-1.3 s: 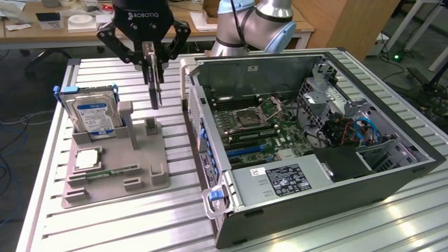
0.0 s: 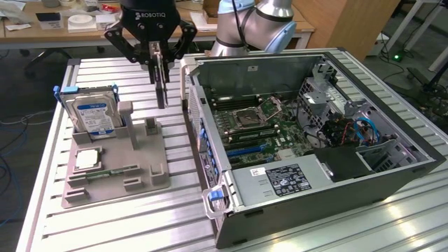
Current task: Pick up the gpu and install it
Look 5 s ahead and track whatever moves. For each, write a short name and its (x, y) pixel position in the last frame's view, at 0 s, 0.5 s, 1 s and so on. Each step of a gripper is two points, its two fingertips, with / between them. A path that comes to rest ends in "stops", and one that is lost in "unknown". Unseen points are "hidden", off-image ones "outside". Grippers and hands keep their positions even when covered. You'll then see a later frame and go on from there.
graphics card: (160, 74) (162, 74) (164, 74) (166, 74) (168, 73) (170, 73) (172, 73) (174, 73) (176, 73) (179, 73) (182, 72)
gripper: (165, 81)/(155, 82) (168, 81)/(157, 82) (170, 81)/(159, 82) (171, 80)/(161, 81) (173, 80)/(163, 81) (175, 80)/(164, 81) (177, 80)/(166, 81) (179, 80)/(168, 81) (181, 80)/(170, 81) (183, 80)/(173, 80) (185, 79)/(175, 80)

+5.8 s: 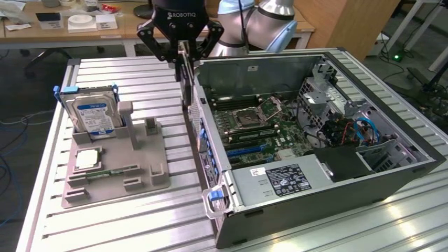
graphics card: (186, 72) (189, 72) (192, 72) (195, 71) (199, 71) (202, 71) (205, 71) (209, 71) (212, 70) (215, 70) (218, 70)
gripper: (190, 79)/(179, 80) (193, 79)/(182, 80) (195, 78)/(185, 79) (198, 78)/(188, 79) (201, 78)/(191, 79) (204, 78)/(194, 79) (207, 77)/(197, 78) (210, 77)/(200, 78) (213, 77)/(203, 78) (216, 77)/(207, 78) (219, 76)/(210, 77)

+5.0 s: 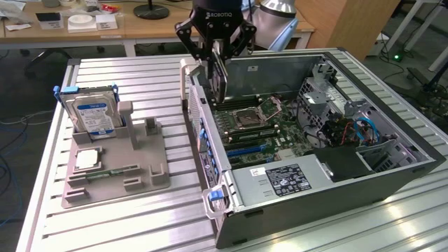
graphics card: (218, 70) (222, 69) (224, 69) (226, 69) (229, 69) (232, 68) (234, 68) (237, 68) (240, 68) (243, 68) (245, 67)
gripper: (219, 76)/(210, 77) (222, 76)/(212, 77) (224, 76)/(215, 77) (227, 76)/(218, 77) (229, 76)/(220, 76) (232, 75)/(222, 76) (234, 75)/(225, 76) (237, 75)/(227, 76) (239, 75)/(230, 75) (242, 74)/(233, 75) (244, 74)/(235, 75)

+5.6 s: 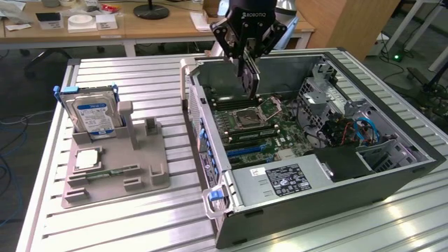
graphics card: (249, 67) (251, 67) (253, 67) (256, 67) (259, 66) (262, 66) (264, 66) (266, 66) (268, 65) (270, 65) (273, 65)
gripper: (247, 74)/(238, 75) (249, 74)/(240, 75) (252, 74)/(243, 74) (254, 73)/(246, 74) (257, 73)/(248, 74) (259, 73)/(251, 74) (262, 73)/(253, 73) (264, 73)/(256, 73) (267, 72)/(258, 73) (269, 72)/(261, 73) (271, 72)/(263, 73)

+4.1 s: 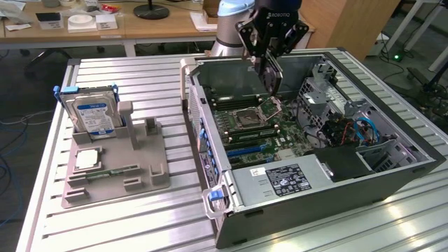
graphics card: (269, 65) (271, 65) (273, 65) (275, 64) (277, 64) (279, 64) (282, 64) (285, 63) (290, 63) (292, 63) (294, 62)
gripper: (267, 72)/(259, 73) (270, 72)/(261, 73) (272, 72)/(263, 73) (273, 72)/(265, 72) (275, 72)/(266, 72) (277, 71)/(269, 72) (280, 71)/(271, 72) (283, 71)/(275, 72) (287, 71)/(279, 71) (292, 70)/(284, 71) (293, 70)/(285, 71)

